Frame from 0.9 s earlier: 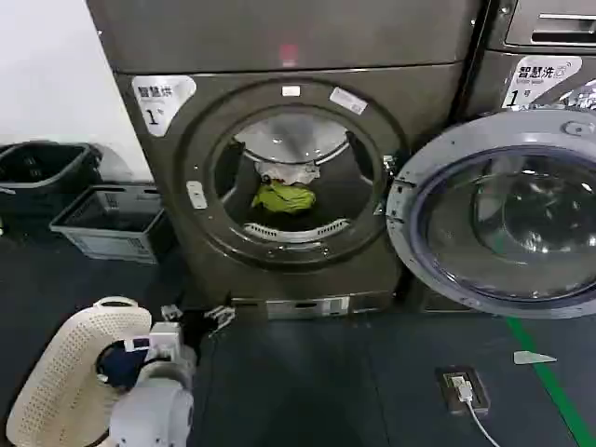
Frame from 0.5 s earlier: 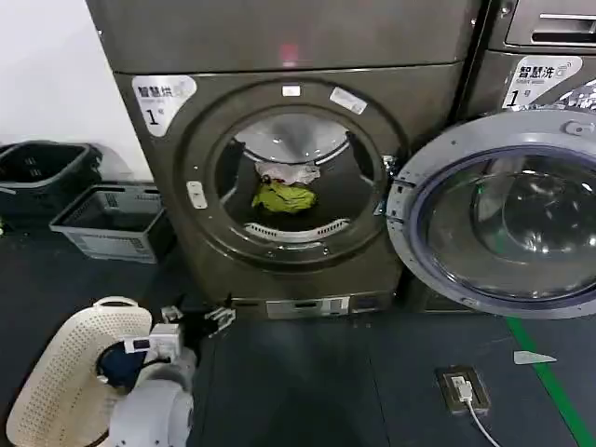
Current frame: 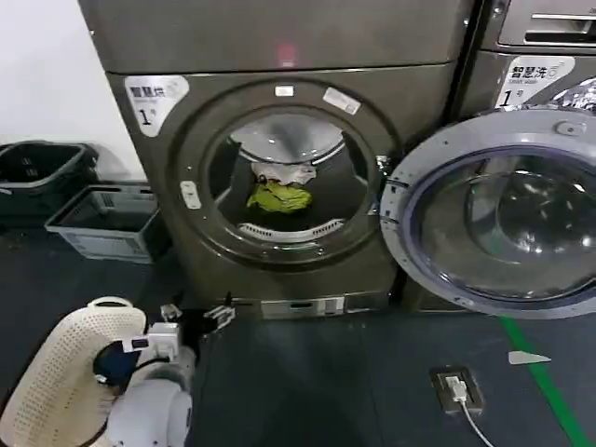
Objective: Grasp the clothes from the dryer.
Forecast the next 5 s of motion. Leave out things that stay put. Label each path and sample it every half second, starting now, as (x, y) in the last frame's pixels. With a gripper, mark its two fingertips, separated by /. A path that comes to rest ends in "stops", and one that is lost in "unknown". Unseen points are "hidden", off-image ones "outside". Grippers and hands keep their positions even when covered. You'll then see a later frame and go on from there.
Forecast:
yellow-green garment: (278, 197) (265, 197) (252, 198) (240, 198) (236, 198) (234, 200) (234, 206) (233, 213) (231, 221) (228, 231) (225, 241)

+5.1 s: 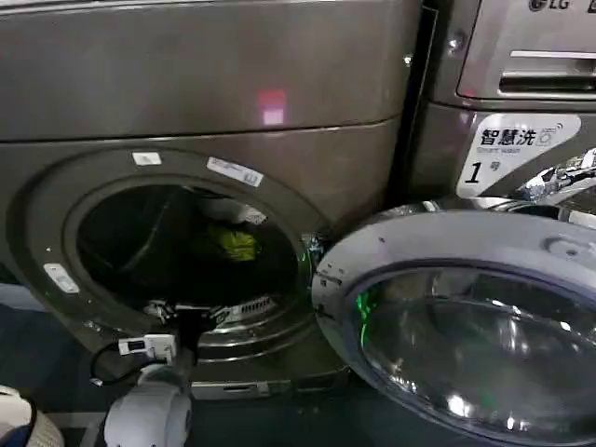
yellow-green garment: (224, 243) (222, 257) (221, 268) (221, 268) (221, 268) (220, 268) (216, 267) (213, 266) (213, 264) (212, 262) hidden
black two-finger gripper: (177, 291)/(224, 292) (176, 291)/(223, 292) (174, 288)/(222, 289) (174, 251)/(216, 253) (181, 225)/(218, 229) (181, 227)/(216, 232) (175, 245)/(210, 251) (181, 256)/(213, 263) (193, 257)/(216, 262) (206, 258)/(219, 260) (208, 248)/(216, 250)

